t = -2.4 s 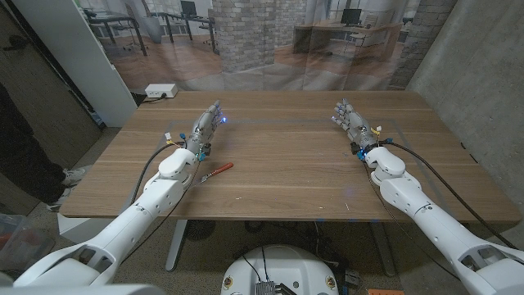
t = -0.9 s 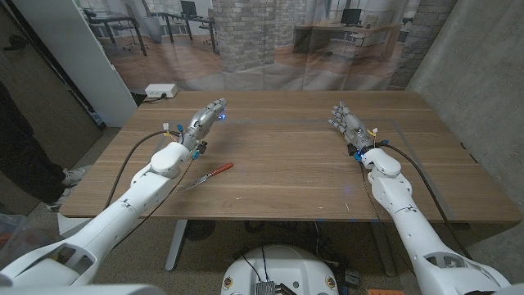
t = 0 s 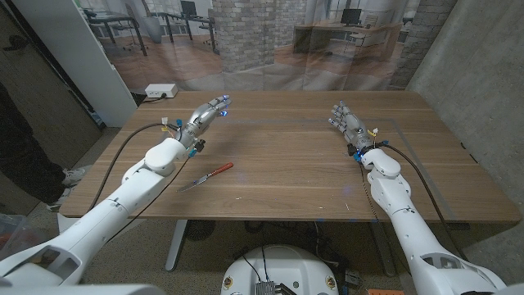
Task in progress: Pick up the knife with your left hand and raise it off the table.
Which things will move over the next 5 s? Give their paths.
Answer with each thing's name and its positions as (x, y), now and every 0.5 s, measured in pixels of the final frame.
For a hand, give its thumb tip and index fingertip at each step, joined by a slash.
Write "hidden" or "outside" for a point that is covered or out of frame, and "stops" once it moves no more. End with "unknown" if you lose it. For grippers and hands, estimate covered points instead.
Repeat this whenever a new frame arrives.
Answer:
left robot hand: (225, 113)/(229, 100) (225, 112)/(231, 101) (225, 111)/(232, 102) (224, 110)/(233, 104) (226, 110)/(235, 107) (230, 112)/(234, 110) (230, 116)/(231, 111) (228, 120)/(228, 112) (225, 123)/(228, 120) (223, 127)/(228, 127) (222, 130)/(228, 132)

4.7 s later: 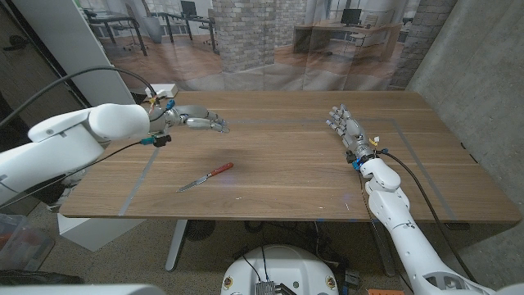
left robot hand: (223, 129)/(228, 130) (221, 131)/(228, 134) (219, 132)/(225, 136) (217, 132)/(224, 138) (215, 133)/(225, 142) (214, 134)/(224, 147) (211, 137)/(222, 148) (208, 140)/(221, 149) (205, 143)/(219, 150) (203, 147)/(218, 152) (202, 151)/(218, 155)

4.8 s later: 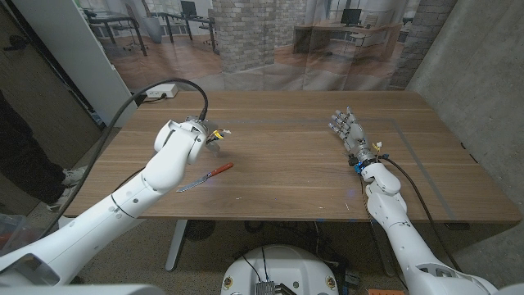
left robot hand: (202, 149)/(218, 154) (202, 153)/(218, 155) (204, 157)/(220, 158) (206, 160)/(222, 160) (210, 163)/(225, 162) (213, 165)/(229, 164) (215, 167)/(228, 165) (216, 170)/(227, 166) (216, 172)/(226, 166) stops
right robot hand: (329, 125)/(336, 112) (329, 125)/(336, 113) (330, 126)/(336, 114) (331, 127)/(337, 114) (331, 126)/(337, 114) (331, 126)/(338, 114) (333, 126)/(339, 115) (335, 127)/(341, 116) (336, 127)/(342, 116) (336, 126)/(343, 115) (340, 124)/(346, 114)

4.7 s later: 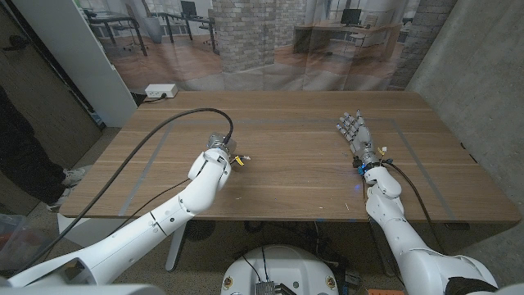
knife with red handle: hidden hidden hidden hidden (205, 167) (210, 162) (213, 161) hidden hidden hidden (218, 147)
left robot hand: (217, 174)/(223, 166) (218, 174)/(222, 166) (218, 174)/(221, 166) (219, 174)/(220, 166) (219, 171)/(220, 163) (221, 168)/(221, 161) (223, 167)/(223, 159) (225, 164)/(225, 157) (227, 161)/(226, 154) (228, 158)/(227, 151) (230, 154)/(228, 147)
right robot hand: (337, 125)/(343, 115) (342, 123)/(348, 114) (347, 122)/(353, 113) (352, 120)/(358, 111) stops

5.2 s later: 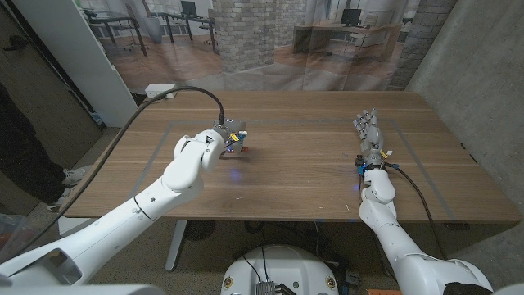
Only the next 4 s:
knife with red handle: (218, 147) (218, 143) (218, 138) (219, 134) (219, 128) (220, 122) (220, 117) (220, 112) (220, 107)
left robot hand: (230, 152)/(228, 146) (232, 148)/(230, 141) (232, 144)/(232, 137) (234, 140)/(233, 133) (237, 135)/(235, 128) (239, 130)/(237, 122) (240, 124)/(239, 117) (241, 119)/(239, 111) (242, 114)/(240, 106)

